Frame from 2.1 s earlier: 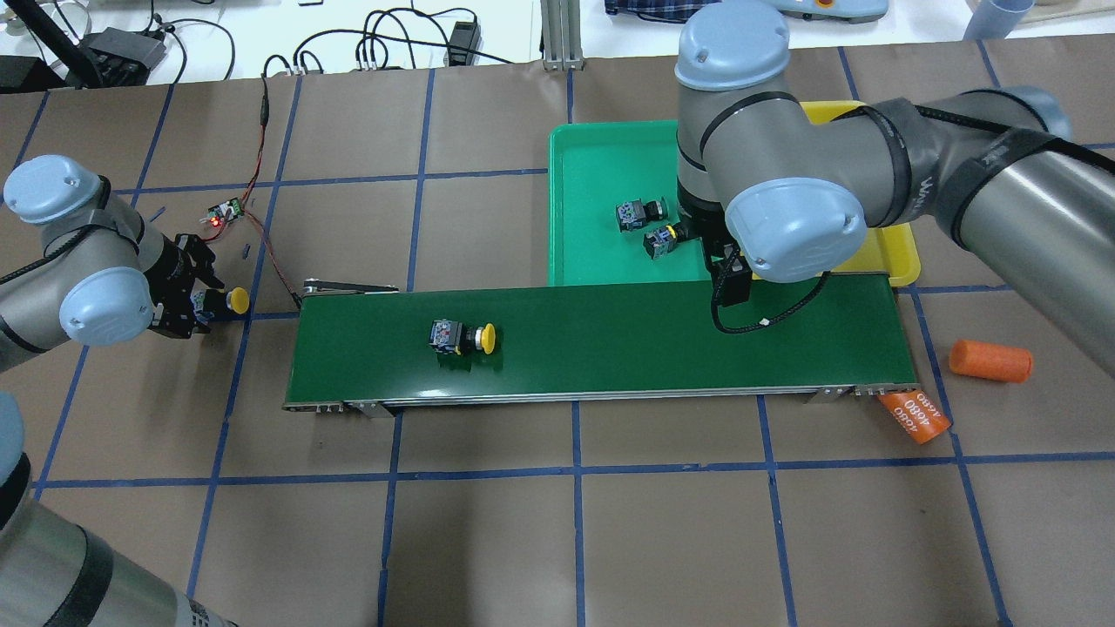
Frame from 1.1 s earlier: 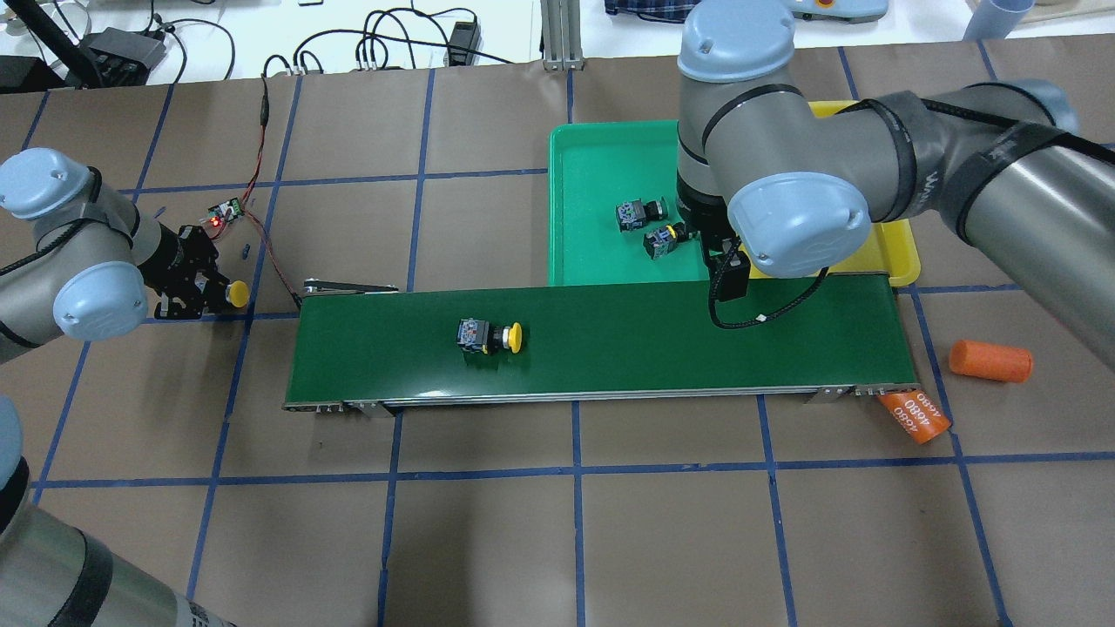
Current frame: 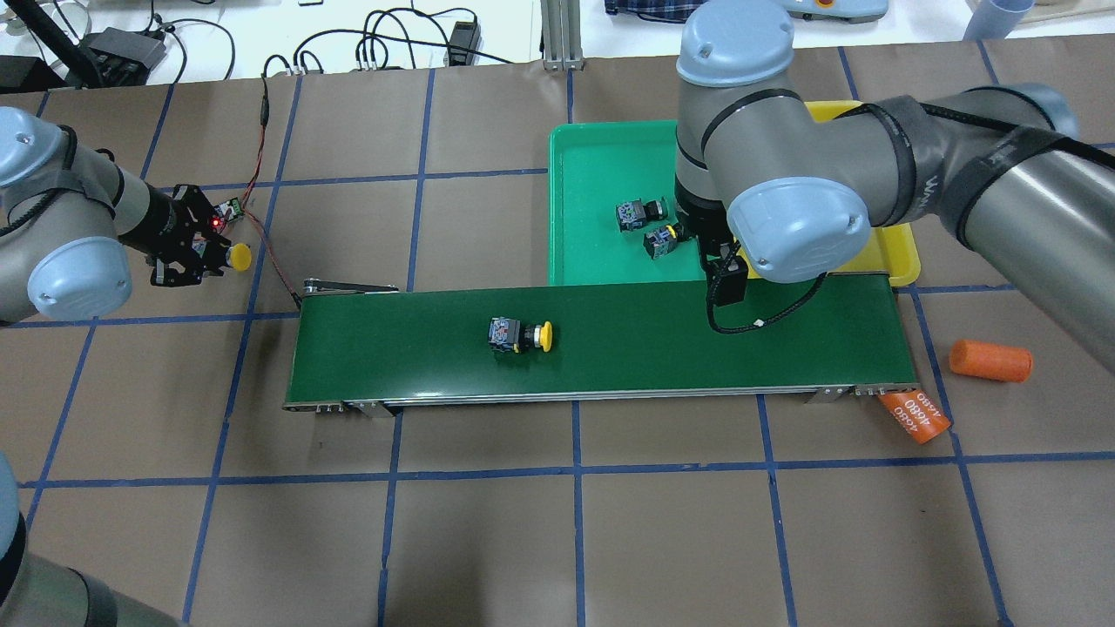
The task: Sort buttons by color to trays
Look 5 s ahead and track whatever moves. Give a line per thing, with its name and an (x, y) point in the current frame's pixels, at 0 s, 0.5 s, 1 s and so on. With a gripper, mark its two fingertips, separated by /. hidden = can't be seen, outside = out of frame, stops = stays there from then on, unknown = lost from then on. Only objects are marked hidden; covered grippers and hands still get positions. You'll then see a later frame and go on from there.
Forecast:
yellow push button: (521, 334) (534, 334) (548, 334) (562, 333) (575, 333) (589, 333) (602, 331) (617, 331) (631, 330) (644, 329) (654, 322)
yellow push button: (220, 256) (252, 240) (285, 233) (316, 253) (342, 277) (339, 315) (345, 327) (354, 328) (365, 327) (377, 327) (390, 327)
robot's left gripper: (218, 273)/(225, 246) (249, 255)/(257, 229) (284, 245)/(293, 218) (325, 255)/(336, 229) (339, 289)/(350, 263) (334, 328)/(344, 301) (336, 347)/(346, 317) (321, 346)/(340, 286) (298, 304)/(316, 240) (290, 284)/(308, 218) (263, 239)/(286, 173)
robot's right gripper: (696, 234)/(717, 297) (681, 241)/(697, 305) (674, 253)/(689, 316) (671, 258)/(686, 321) (670, 258)/(685, 322) (671, 259)/(686, 322) (668, 272)/(682, 334) (659, 270)/(667, 332) (652, 274)/(658, 335) (648, 292)/(654, 352) (650, 297)/(657, 345)

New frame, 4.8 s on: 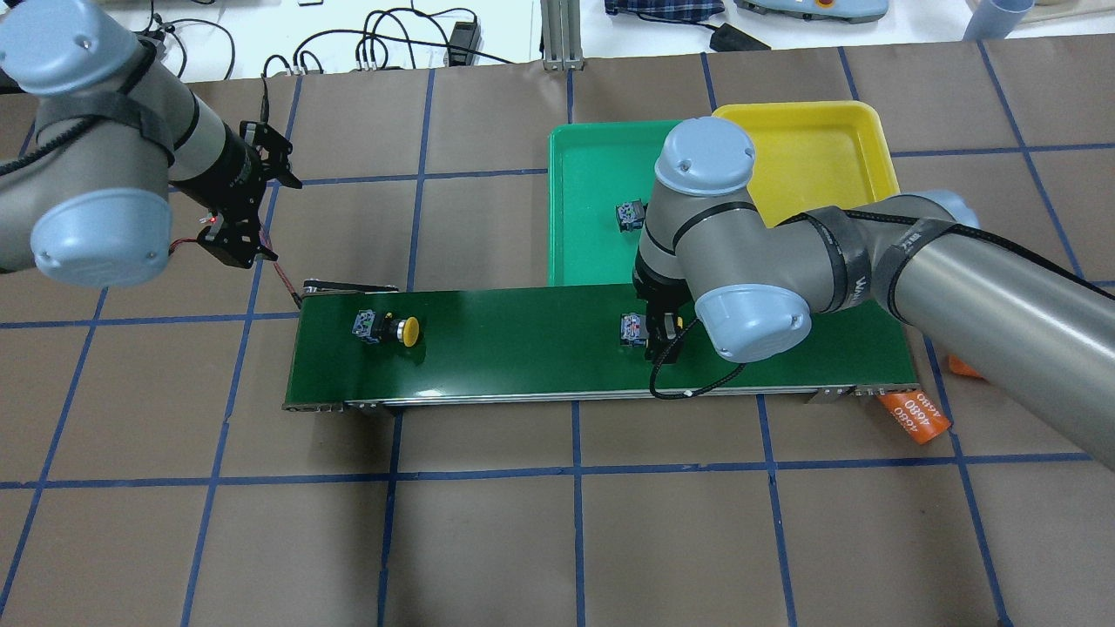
yellow push button: (652, 329) (662, 305) (695, 246) (796, 189) (804, 209) (808, 223) stops
yellow push button: (385, 327) (398, 327) (410, 327) (423, 327) (437, 326) (450, 326) (463, 326) (476, 326) (488, 326) (501, 326) (514, 324)
robot's left gripper: (273, 255)/(294, 190) (260, 228)/(283, 161) (250, 224)/(278, 156) (248, 231)/(280, 163) (245, 231)/(278, 161) (225, 225)/(264, 154) (198, 214)/(257, 150) (201, 211)/(273, 158) (203, 209)/(282, 167) (202, 205)/(286, 178) (200, 198)/(285, 184)
robot's right gripper: (648, 294)/(656, 353) (655, 298)/(658, 326) (690, 233)/(694, 263) (791, 172)/(800, 199) (814, 164)/(829, 201) (801, 154)/(826, 213) (784, 194)/(815, 259) (768, 223)/(802, 287) (783, 225)/(820, 289) (787, 223)/(822, 288) (788, 217)/(824, 285)

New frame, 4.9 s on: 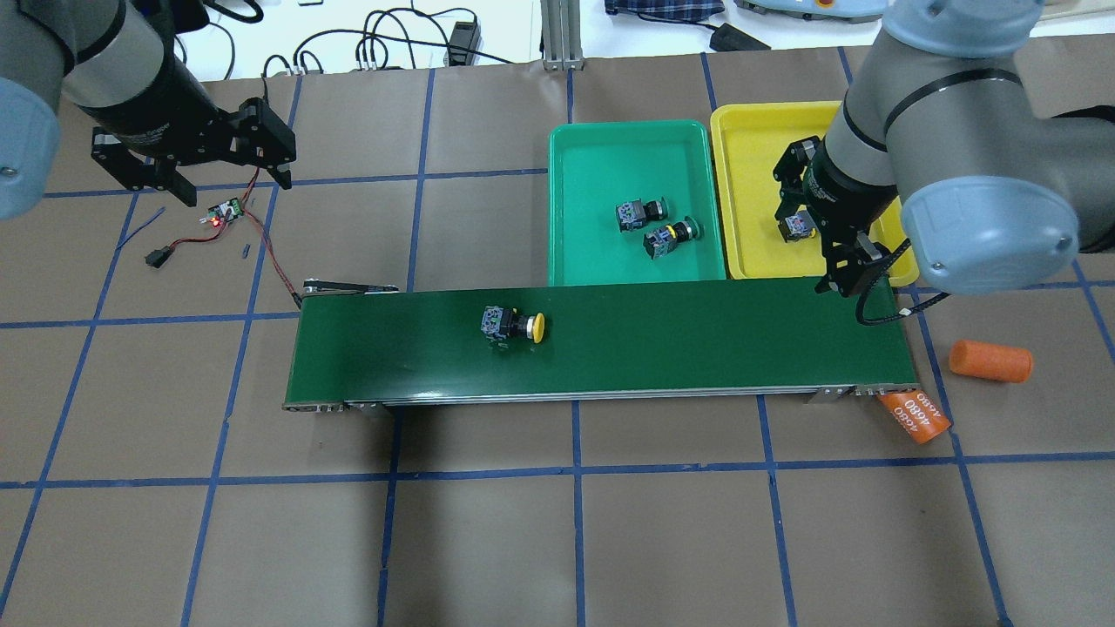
yellow push button: (512, 324) (525, 324) (539, 324) (552, 324) (566, 322) (579, 322) (592, 322) (605, 322) (618, 321) (632, 321) (644, 319)
robot's left gripper: (199, 199)/(285, 183) (199, 193)/(285, 188) (195, 186)/(281, 182) (215, 189)/(303, 189) (233, 192)/(321, 194) (243, 203)/(329, 205) (248, 211)/(333, 214) (250, 210)/(334, 213) (253, 213)/(337, 216) (266, 217)/(350, 221) (275, 220)/(359, 225)
robot's right gripper: (788, 217)/(823, 284) (785, 224)/(821, 292) (774, 230)/(810, 297) (766, 235)/(797, 303) (739, 260)/(765, 328) (716, 245)/(734, 314) (710, 240)/(726, 309) (696, 261)/(712, 328) (689, 270)/(704, 335) (665, 277)/(678, 341) (657, 288)/(669, 351)

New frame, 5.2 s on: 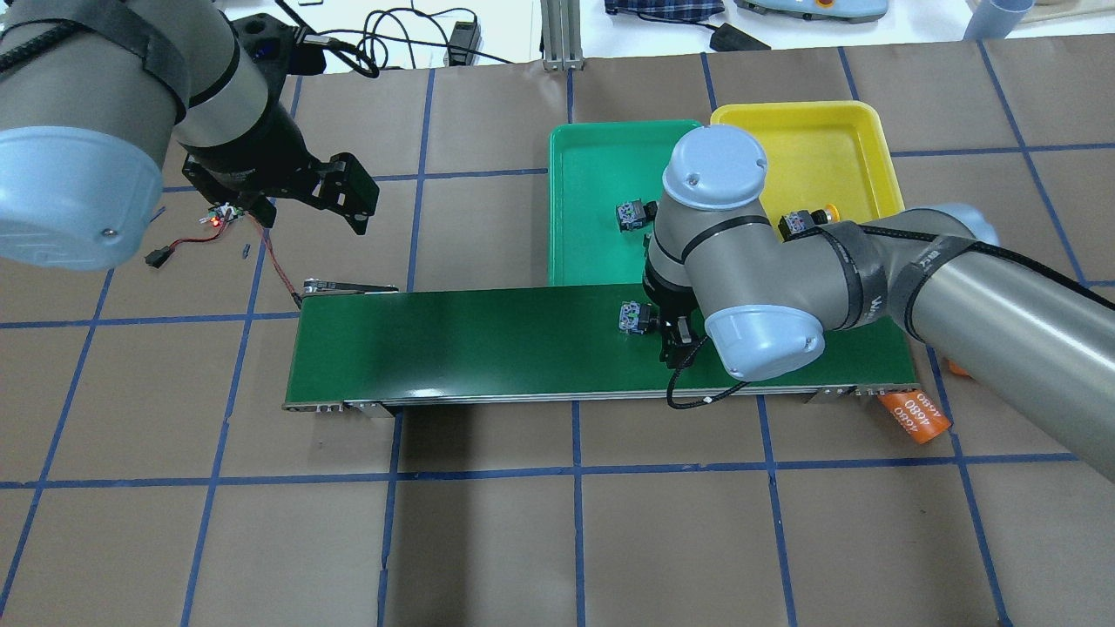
yellow push button: (650, 319) (662, 321) (695, 287) (740, 232) (784, 177) (799, 166) (796, 184) stops
robot's right gripper: (658, 291)/(670, 353) (660, 294)/(670, 352) (669, 293)/(673, 320) (746, 212)/(753, 239) (787, 144)/(797, 169) (801, 133)/(815, 166) (813, 115)/(842, 172) (822, 134)/(874, 196) (831, 207)/(921, 251) (830, 261)/(930, 267) (827, 260)/(924, 262)

